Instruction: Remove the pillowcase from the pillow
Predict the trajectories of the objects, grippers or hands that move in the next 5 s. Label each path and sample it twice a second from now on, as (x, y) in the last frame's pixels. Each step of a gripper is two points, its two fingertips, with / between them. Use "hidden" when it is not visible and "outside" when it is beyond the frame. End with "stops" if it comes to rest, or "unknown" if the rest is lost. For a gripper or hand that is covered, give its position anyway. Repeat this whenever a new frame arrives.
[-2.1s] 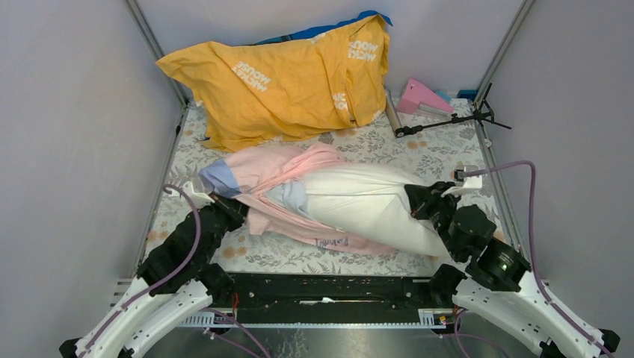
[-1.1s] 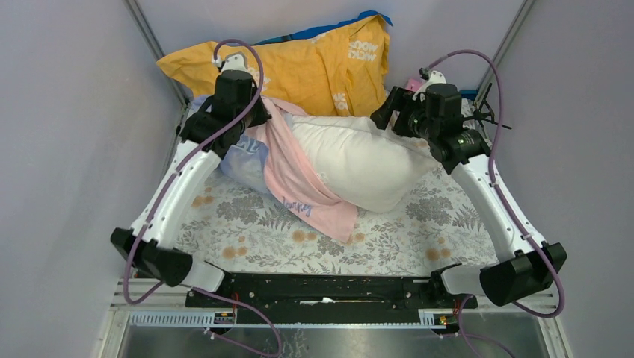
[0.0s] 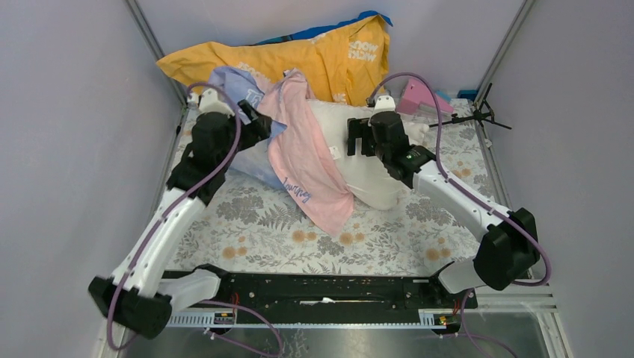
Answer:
white pillow: (325, 154) (325, 154) (325, 154) (325, 154) (325, 156) (324, 169) (326, 187) (332, 193) (335, 195) (352, 189) (355, 186)
pink and blue pillowcase: (280, 146) (274, 142) (274, 142) (273, 141) (266, 136) (256, 131) (252, 146) (255, 149) (257, 149) (269, 180) (274, 188)
robot's left gripper: (249, 128)/(271, 119) (264, 199)/(283, 186) (305, 209)/(331, 206) (310, 177)/(337, 174) (295, 172)/(297, 171) (250, 174)/(251, 173) (239, 181)/(239, 181) (261, 174)/(261, 174) (264, 174)/(264, 174) (261, 181)/(262, 180) (253, 182)/(259, 176)
robot's right gripper: (348, 141)/(376, 138) (348, 141)/(376, 139) (352, 140)/(379, 141) (354, 140)/(380, 142) (370, 141)/(375, 142) (381, 147)/(381, 147) (386, 152)/(386, 152) (342, 157)/(370, 151) (328, 207)/(346, 197) (393, 175)/(393, 175) (398, 179)/(398, 179)

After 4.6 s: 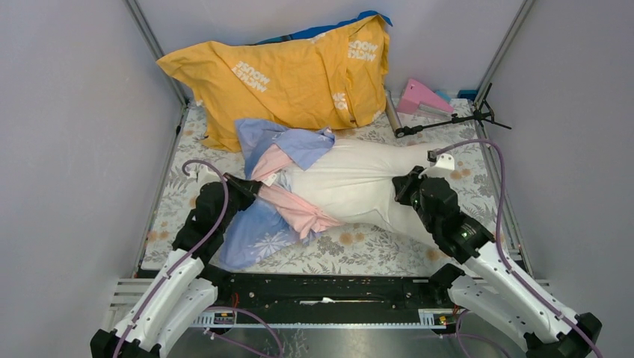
white pillow: (357, 187) (355, 185) (357, 183) (360, 183) (363, 188) (356, 203) (358, 206) (362, 206) (367, 202) (383, 182) (395, 182)
pink and blue pillowcase: (272, 189) (274, 188) (280, 180) (283, 172) (284, 166) (277, 165) (279, 166) (281, 167) (287, 170) (301, 175) (295, 187)
robot's left gripper: (256, 182)/(257, 181) (255, 182)/(268, 172) (301, 199)/(324, 196) (321, 213)/(350, 208) (262, 195)/(264, 194) (251, 190)/(254, 189) (256, 187)/(258, 186) (251, 187)/(277, 180) (262, 189)/(290, 186) (267, 185)/(272, 182) (248, 195)/(251, 193)
robot's right gripper: (398, 177)/(398, 177) (395, 179)/(395, 179) (384, 171)/(384, 171) (388, 172)/(388, 172) (410, 174)/(410, 174) (384, 169)/(407, 169) (310, 201)/(332, 180) (320, 201)/(321, 201) (321, 201)/(321, 201) (389, 173)/(389, 173) (414, 167)/(414, 167)

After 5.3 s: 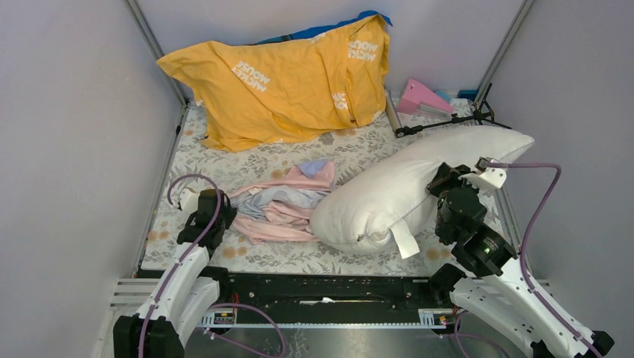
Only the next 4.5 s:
white pillow: (409, 191) (425, 178) (443, 181) (403, 162) (365, 202) stops
pink and blue pillowcase: (283, 204) (264, 195) (246, 186) (259, 127) (260, 170) stops
robot's left gripper: (229, 212)/(230, 209) (202, 196)/(203, 194) (196, 164)/(197, 160) (219, 89)/(228, 75) (234, 146)/(256, 130) (222, 164)/(247, 153) (219, 175)/(246, 168) stops
robot's right gripper: (443, 163)/(443, 163) (448, 152)/(448, 152) (441, 137)/(441, 137) (399, 85)/(400, 85) (377, 116)/(406, 120) (418, 158)/(444, 167) (413, 173)/(440, 176) stops

